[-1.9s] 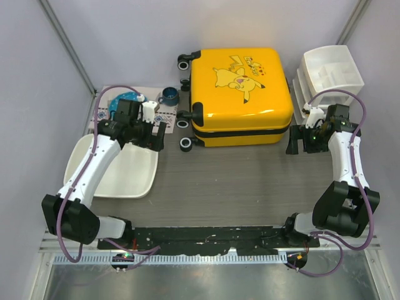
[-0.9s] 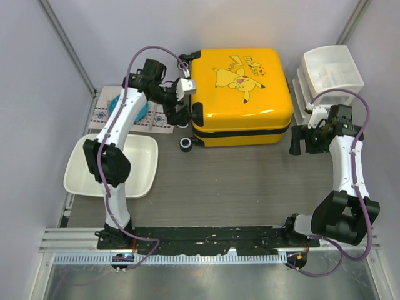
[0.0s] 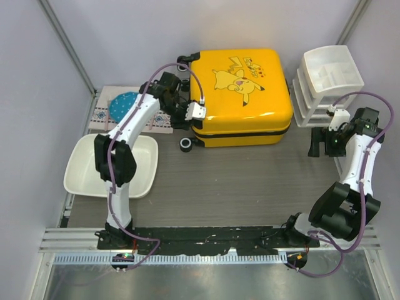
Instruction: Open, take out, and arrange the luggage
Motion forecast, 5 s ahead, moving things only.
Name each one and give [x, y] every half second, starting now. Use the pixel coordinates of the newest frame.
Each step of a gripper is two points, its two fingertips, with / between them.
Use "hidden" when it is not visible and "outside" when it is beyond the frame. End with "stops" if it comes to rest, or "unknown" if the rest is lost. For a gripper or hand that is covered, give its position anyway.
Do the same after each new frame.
yellow Pikachu suitcase: [238, 98] [238, 113] [238, 123] [239, 124] [238, 126] [237, 131] [235, 138] [240, 136] [244, 134] stops
robot's left gripper: [193, 121]/[190, 131] [187, 140]/[181, 151] [185, 146]/[178, 157] [185, 146]/[177, 157] [185, 146]/[177, 157] [167, 143]/[169, 163] [153, 150]/[167, 158] [163, 151]/[172, 151] [166, 138]/[177, 138] [158, 141]/[170, 140] [175, 146]/[185, 146]
robot's right gripper: [309, 155]/[330, 154] [306, 136]/[324, 139] [298, 137]/[304, 142] [294, 136]/[300, 141] [288, 134]/[294, 138] [289, 135]/[290, 136] [287, 159]/[301, 163] [310, 138]/[325, 141] [315, 108]/[325, 110] [304, 104]/[311, 103] [295, 125]/[300, 123]

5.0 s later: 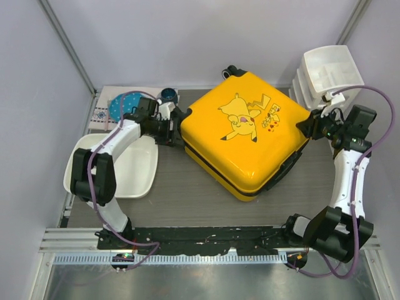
yellow Pikachu suitcase: [245, 134] [245, 134] [238, 136] [240, 136] [240, 137] [227, 141] [219, 143] [222, 143] [227, 132] [231, 114] [231, 114]
robot's left gripper: [175, 146]/[185, 145] [165, 149]/[176, 148] [160, 150]/[173, 147] [169, 138]/[181, 139] [169, 146]/[181, 146] [156, 143]/[169, 142] [157, 146]/[168, 147] [158, 172]/[164, 186] [170, 166]/[182, 171] [175, 137]/[188, 141] [174, 140]/[186, 148]
robot's right gripper: [297, 125]/[303, 123] [311, 121]/[315, 122] [303, 132]/[308, 131] [299, 159]/[304, 157] [298, 151]/[302, 150] [274, 172]/[277, 166] [281, 175]/[284, 167] [276, 186]/[279, 176] [277, 177]/[281, 170] [286, 154]/[294, 148] [283, 162]/[286, 153]

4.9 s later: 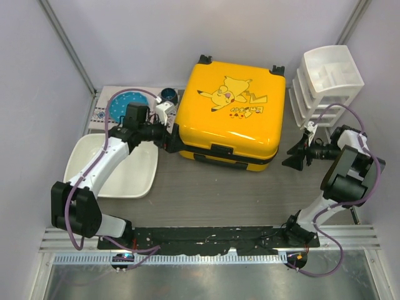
yellow Pikachu suitcase: [231, 114] [231, 114] [231, 114] [231, 114] [230, 114] [230, 114] [231, 114] [235, 113] [242, 113] [245, 113] [248, 113]
robot's left gripper: [174, 140]/[186, 148] [173, 141]/[185, 149] [173, 142]/[184, 150] [173, 142]/[184, 150] [173, 142]/[184, 150] [162, 140]/[176, 143] [162, 124]/[172, 131] [184, 136]/[191, 148] [190, 142]/[198, 151] [196, 145]/[205, 152] [199, 149]/[208, 154]
robot's right gripper: [282, 162]/[287, 152] [281, 158]/[283, 151] [276, 157]/[277, 151] [274, 155]/[275, 152] [276, 156]/[276, 156] [267, 166]/[267, 166] [265, 165]/[265, 165] [278, 159]/[278, 159] [267, 159]/[267, 159] [250, 160]/[250, 160] [226, 162]/[226, 162]

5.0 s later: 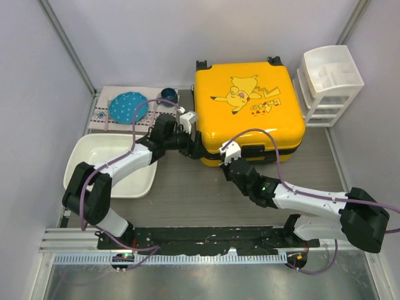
yellow Pikachu suitcase: [248, 113] [248, 113] [248, 113] [246, 112] [236, 110] [231, 110] [229, 111] stops
robot's left gripper: [199, 149]/[209, 154] [176, 149]/[188, 152] [193, 169]/[200, 172] [199, 157]/[207, 157] [172, 146]/[182, 147] [177, 162]/[186, 166] [186, 149]/[193, 153] [190, 150]/[193, 151] [189, 149]/[189, 149] stops
robot's right gripper: [223, 162]/[223, 162] [205, 158]/[215, 151] [272, 133]/[285, 130] [296, 120]/[310, 121] [276, 121]/[287, 121] [270, 123]/[280, 123] [266, 125]/[277, 124] [266, 125]/[277, 125] [265, 127]/[276, 126] [260, 131]/[271, 130] [250, 132]/[260, 131]

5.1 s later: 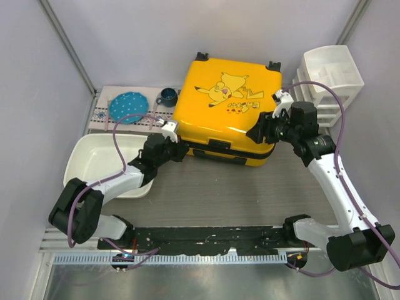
robot's left gripper: [188, 148]/[188, 148] [181, 146]/[181, 146] [176, 143]/[176, 143] stops
robot's right gripper: [247, 134]/[256, 132] [250, 136]/[256, 134] [261, 127]/[268, 126] [232, 160]/[240, 150] [211, 176]/[216, 165] [207, 169]/[212, 160] [215, 169]/[215, 169] [216, 176]/[222, 164] [202, 171]/[206, 156] [207, 173]/[209, 162] [219, 169]/[219, 169]

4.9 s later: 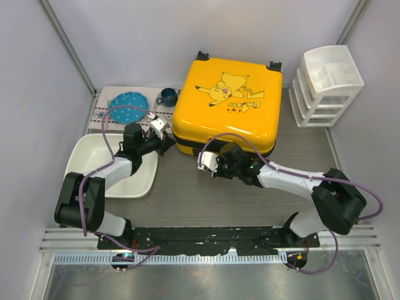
yellow Pikachu suitcase: [228, 111] [228, 111] [228, 111] [234, 113] [245, 118] [248, 121] [248, 122] [250, 123] [255, 124] [259, 124] [261, 124]
robot's left gripper: [175, 141]/[175, 141] [175, 141]/[175, 141] [175, 141]/[175, 141] [176, 141]/[176, 141] [182, 126]/[182, 126] [188, 150]/[191, 157] [201, 158]/[202, 162] [201, 151]/[201, 151] [198, 101]/[198, 101] [206, 92]/[210, 95] [167, 84]/[180, 89]
robot's right gripper: [218, 169]/[218, 169] [212, 173]/[215, 155] [210, 169]/[211, 155] [219, 162]/[220, 161] [247, 177]/[247, 175] [248, 178]/[248, 175] [249, 178]/[249, 176] [251, 179]/[251, 177] [254, 182]/[254, 180] [259, 192]/[258, 178] [249, 187]/[250, 165]

